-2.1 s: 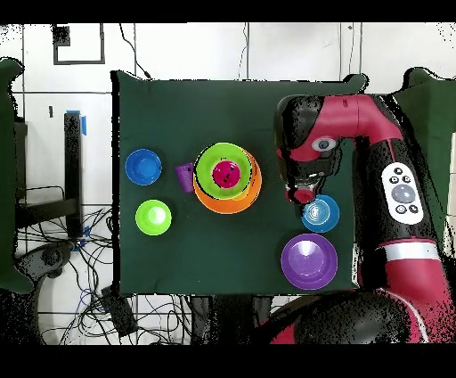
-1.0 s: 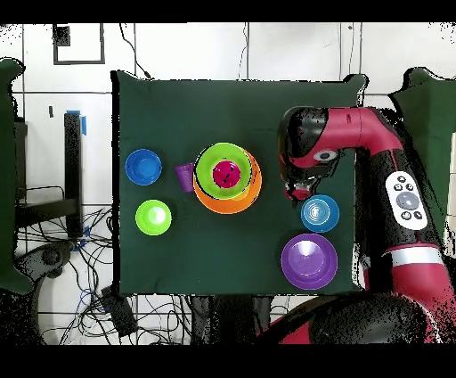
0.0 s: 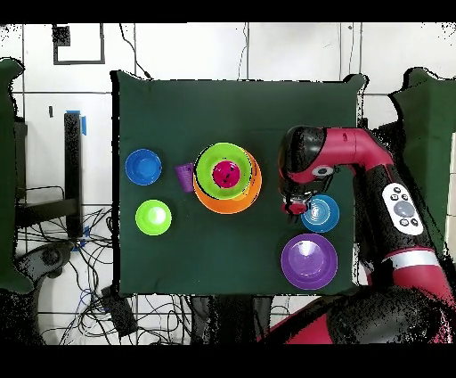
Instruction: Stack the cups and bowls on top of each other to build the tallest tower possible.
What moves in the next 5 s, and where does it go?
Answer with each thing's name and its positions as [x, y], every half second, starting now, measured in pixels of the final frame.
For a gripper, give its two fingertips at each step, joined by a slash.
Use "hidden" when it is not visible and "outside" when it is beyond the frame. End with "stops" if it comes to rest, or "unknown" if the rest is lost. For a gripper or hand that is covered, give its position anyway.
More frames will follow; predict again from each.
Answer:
gripper: [289, 221]/[288, 209] [286, 224]/[286, 213] [287, 227]/[287, 216] [287, 227]/[286, 217] [286, 227]/[286, 218] [287, 225]/[287, 218] [287, 228]/[287, 217] [292, 226]/[291, 215] [298, 220]/[299, 208] [298, 213]/[298, 213] [301, 218]/[301, 218]

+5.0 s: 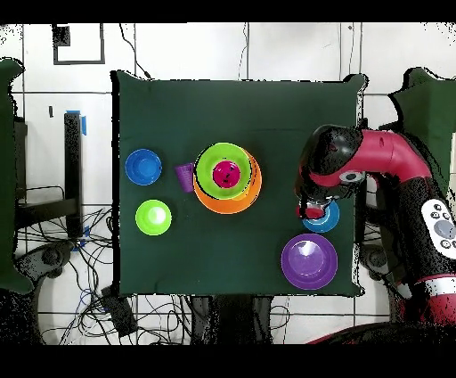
gripper: [301, 218]/[301, 218] [297, 227]/[297, 215] [293, 227]/[293, 215] [297, 229]/[297, 217] [296, 229]/[295, 217] [298, 233]/[297, 221] [297, 235]/[296, 224] [298, 242]/[297, 231] [300, 248]/[299, 236] stops

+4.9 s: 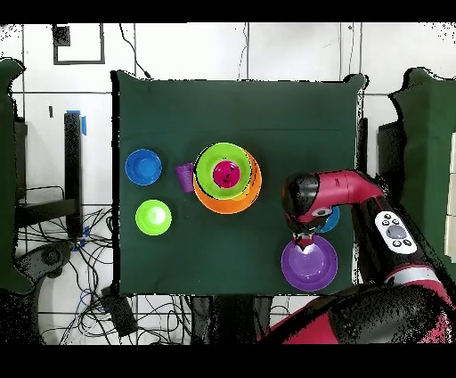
large purple bowl: [309, 262] [301, 268] [299, 266] [297, 264] [297, 253] [296, 242] [293, 224] [287, 197] [277, 173] [260, 156] [251, 146]
gripper: [301, 249]/[300, 238] [300, 244]/[300, 244] [298, 241]/[298, 241] [297, 240]/[297, 240] [300, 227]/[300, 227] [301, 215]/[301, 215] [299, 199]/[299, 199] [295, 169]/[295, 169] [284, 144]/[284, 144] [274, 132]/[274, 132] [274, 127]/[274, 127]

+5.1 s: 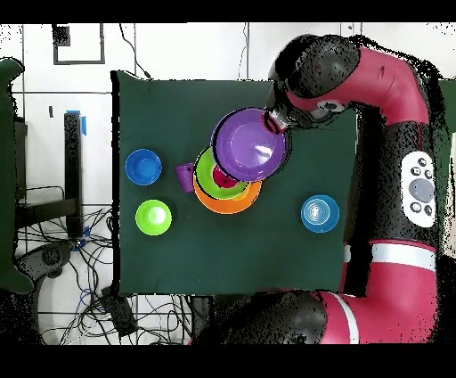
large purple bowl: [250, 145] [247, 154] [236, 162] [229, 158] [224, 154] [220, 150] [217, 157] [215, 162] [215, 160] [215, 160] [219, 160]
gripper: [273, 128]/[273, 128] [270, 139]/[270, 139] [261, 148]/[261, 148] [254, 144]/[254, 144] [249, 141]/[249, 141] [244, 136]/[244, 136] [239, 145]/[239, 145] [237, 152]/[237, 152] [240, 147]/[240, 147] stops

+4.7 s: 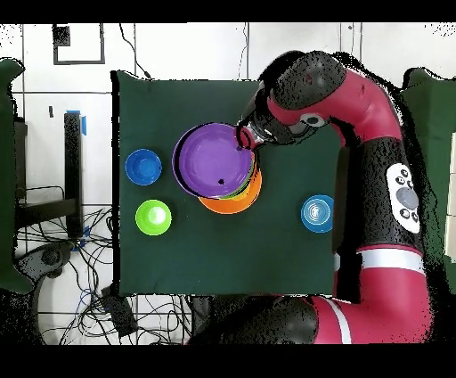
large purple bowl: [215, 160] [222, 160] [232, 162] [232, 160] [232, 159] [229, 163] [228, 166] stops
gripper: [240, 147]/[240, 147] [245, 147]/[245, 147] [256, 149]/[256, 149] [258, 147]/[258, 147] [255, 146]/[255, 146] [253, 151]/[253, 151] [251, 155]/[251, 155] stops

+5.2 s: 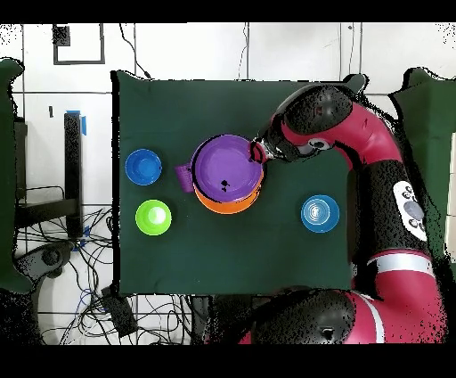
large purple bowl: [229, 168] [229, 168] [229, 168] [229, 168] [231, 164] [231, 163] [234, 154] [233, 147] [229, 149] [228, 155] [225, 155]
yellow cup: hidden hidden hidden hidden hidden hidden [240, 183] [237, 186] [235, 188] [230, 192] [231, 193]
gripper: [252, 158]/[252, 158] [252, 158]/[252, 158] [252, 158]/[252, 158] [252, 157]/[252, 157] [254, 154]/[254, 154] [253, 153]/[253, 153] [247, 155]/[258, 149] [248, 154]/[260, 149] [252, 151]/[253, 151] [249, 150]/[250, 150] [247, 148]/[247, 148]

